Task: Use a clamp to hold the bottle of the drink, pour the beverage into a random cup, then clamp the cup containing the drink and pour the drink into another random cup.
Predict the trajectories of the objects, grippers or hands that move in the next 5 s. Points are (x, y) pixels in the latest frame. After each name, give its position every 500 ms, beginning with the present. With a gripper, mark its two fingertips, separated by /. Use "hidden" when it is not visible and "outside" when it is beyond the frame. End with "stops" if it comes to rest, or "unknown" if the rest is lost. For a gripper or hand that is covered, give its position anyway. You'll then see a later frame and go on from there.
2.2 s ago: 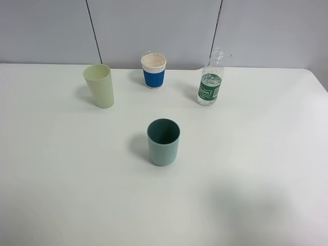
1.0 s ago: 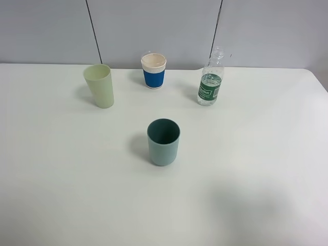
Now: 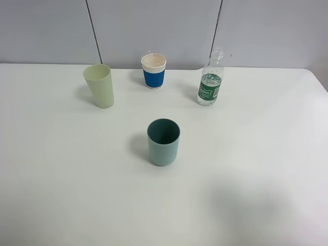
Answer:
right gripper: outside outside outside outside outside (315, 97)/(316, 91) (292, 102)/(293, 97) (269, 105)/(269, 100) (251, 105)/(251, 101) (230, 102)/(237, 96) (207, 95)/(224, 84)

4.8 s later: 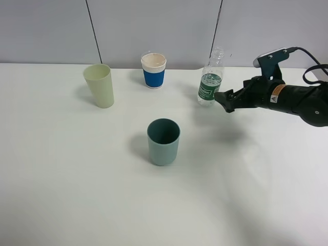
clear bottle with green label: (211, 79) (211, 79) (211, 79) (208, 74) (204, 66) (193, 68) (181, 71) (175, 71) (172, 70) (169, 70) (166, 73)
right gripper: (215, 96)/(231, 88) (198, 92)/(214, 80) (198, 90)/(209, 80) (195, 84)/(204, 76) (190, 77)/(200, 69) (182, 79)/(193, 66) (174, 81)/(185, 65) (171, 80)/(179, 62) (171, 76)/(175, 58) (170, 73)/(171, 56) (168, 71)/(166, 54)

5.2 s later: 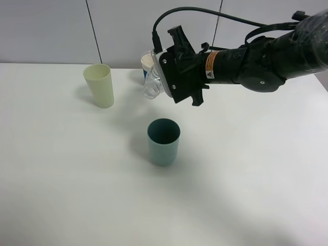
right gripper: (168, 70)/(164, 54) (167, 69)/(162, 54) (167, 68)/(160, 55) (167, 66)/(157, 55) (167, 66)/(156, 55) (167, 65)/(155, 56) (168, 63)/(154, 56) (168, 62)/(153, 56) (168, 61)/(153, 56) (167, 58)/(152, 58) (167, 55)/(150, 59)

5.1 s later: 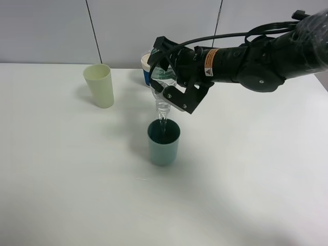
clear bottle with green label: (163, 76) (162, 75) (158, 74) (151, 73) (151, 69) (157, 60) (166, 52) (180, 48) (194, 53) (196, 69) (195, 79)
right gripper: (167, 54)/(150, 59) (163, 52)/(146, 59) (158, 50)/(140, 60) (151, 49)/(133, 61) (152, 56)/(142, 55) (156, 67)/(161, 50) (157, 67)/(169, 52) (164, 61)/(175, 54) (179, 66)/(189, 58) (182, 81)/(193, 73) (181, 90)/(192, 82)

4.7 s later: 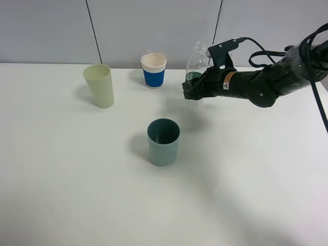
clear bottle with green label: (196, 75) (194, 82) (193, 85) stops
right gripper: (183, 87)/(194, 78) (180, 92)/(191, 84) (175, 95)/(197, 81) (174, 81)/(197, 70) (189, 53)/(197, 47) (217, 38)/(219, 33) outside outside outside outside outside

